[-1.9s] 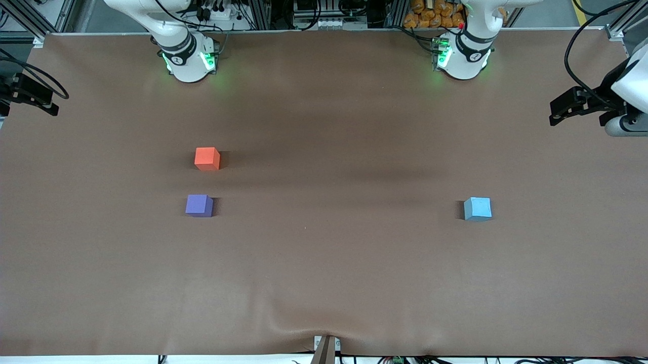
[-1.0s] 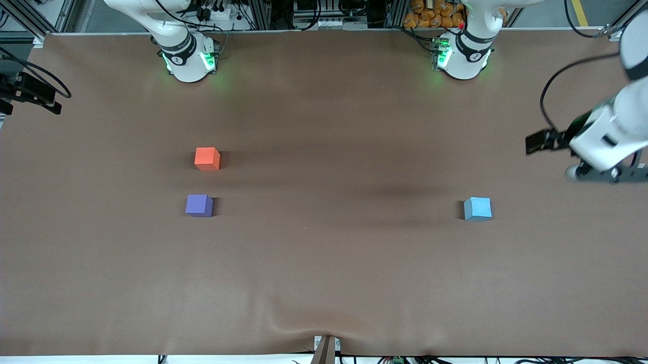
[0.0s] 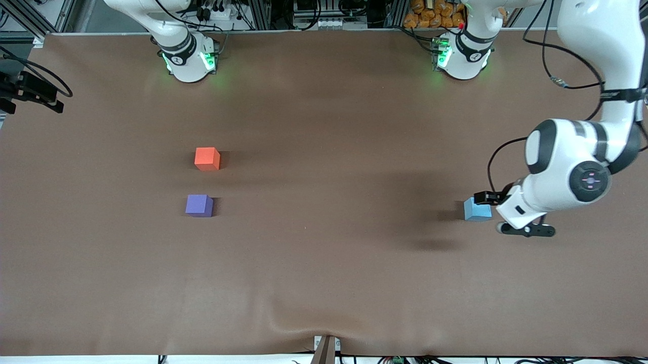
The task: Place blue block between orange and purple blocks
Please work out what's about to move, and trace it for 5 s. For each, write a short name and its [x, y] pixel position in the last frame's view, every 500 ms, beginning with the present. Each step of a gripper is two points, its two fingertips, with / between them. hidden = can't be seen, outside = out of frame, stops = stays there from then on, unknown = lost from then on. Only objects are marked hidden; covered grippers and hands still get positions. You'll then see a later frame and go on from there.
blue block: [478, 209] [478, 209] [476, 211] [475, 213] [473, 214] hidden hidden hidden hidden [321, 173] [321, 173]
robot's left gripper: [478, 202]/[509, 203] [467, 198]/[495, 199] [466, 204]/[492, 205] [473, 213]/[489, 213] [468, 212]/[484, 213] [385, 192]/[401, 192] [320, 175]/[335, 175] [311, 167]/[328, 169] [295, 166]/[324, 170] [358, 161]/[396, 163] [458, 179]/[498, 180]
robot's right gripper: [16, 110]/[61, 109] [16, 110]/[61, 109] [16, 110]/[61, 109] [17, 109]/[61, 108] [18, 109]/[62, 108] [17, 109]/[60, 108] [17, 109]/[59, 108] [17, 109]/[59, 108] [19, 109]/[62, 108] [86, 148]/[122, 144] [172, 164]/[205, 162]

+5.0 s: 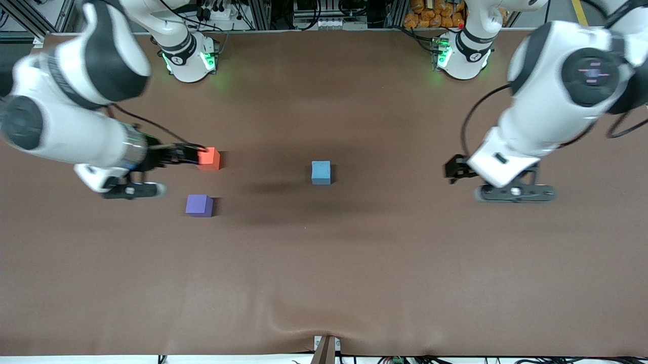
blue block: [321, 173] [321, 173] [321, 173] [321, 173] [321, 173] [270, 174] [217, 176] [211, 177] [207, 179] stops
robot's left gripper: [454, 180]/[494, 180] [472, 155]/[512, 157] [519, 147]/[562, 150] [543, 140]/[587, 141] [558, 111]/[604, 112] [551, 106]/[597, 107] [556, 107]/[602, 111] [560, 108]/[606, 111] [544, 108]/[589, 112] [540, 124]/[584, 129] [562, 129]/[606, 130]
robot's right gripper: [168, 164]/[200, 161] [251, 173]/[282, 174] [293, 178]/[320, 180] [309, 169]/[336, 169] [310, 176]/[330, 175] [288, 178]/[305, 179] [205, 179]/[222, 178] [186, 182]/[202, 180] [189, 183]/[203, 181] stops

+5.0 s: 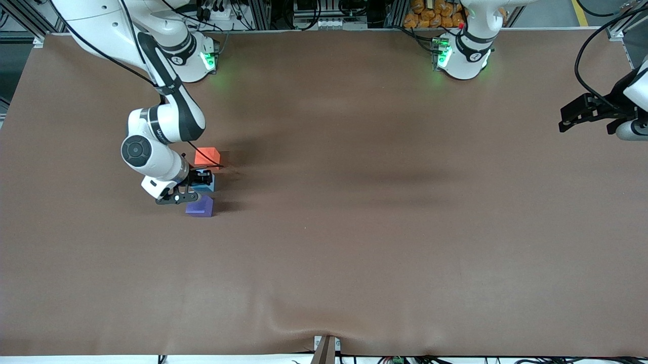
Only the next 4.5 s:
robot's left gripper: [562, 129]/[606, 131] [557, 129]/[601, 132] [552, 129]/[596, 132] [539, 127]/[583, 131] [542, 127]/[586, 131] [545, 126]/[589, 130] [548, 125]/[593, 129] [552, 114]/[598, 118] [556, 114]/[602, 117] [562, 115]/[607, 117]
robot's right gripper: [193, 185]/[207, 183] [194, 185]/[208, 183] [184, 184]/[210, 181] [153, 201]/[186, 196] [118, 193]/[154, 188] [71, 161]/[111, 158] [24, 107]/[66, 113] [38, 105]/[77, 112] stops

